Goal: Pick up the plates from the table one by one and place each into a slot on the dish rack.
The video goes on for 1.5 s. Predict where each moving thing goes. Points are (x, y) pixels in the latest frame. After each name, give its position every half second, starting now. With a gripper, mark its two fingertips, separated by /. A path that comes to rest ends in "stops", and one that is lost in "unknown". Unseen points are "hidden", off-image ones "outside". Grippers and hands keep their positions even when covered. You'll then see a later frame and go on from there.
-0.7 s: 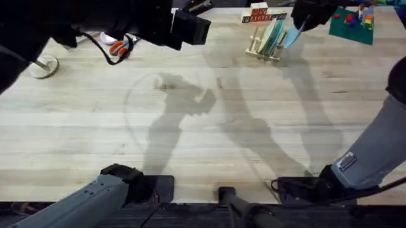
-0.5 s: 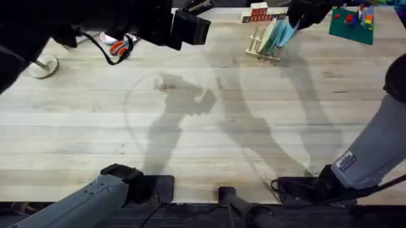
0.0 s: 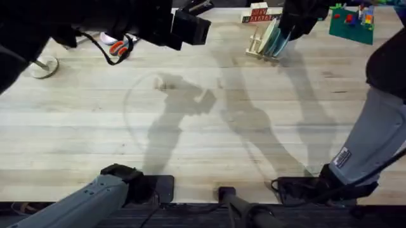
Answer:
robot's right gripper: (290, 36)/(290, 36) (287, 37)/(291, 37) (289, 40)/(296, 42) (303, 3)/(347, 11)

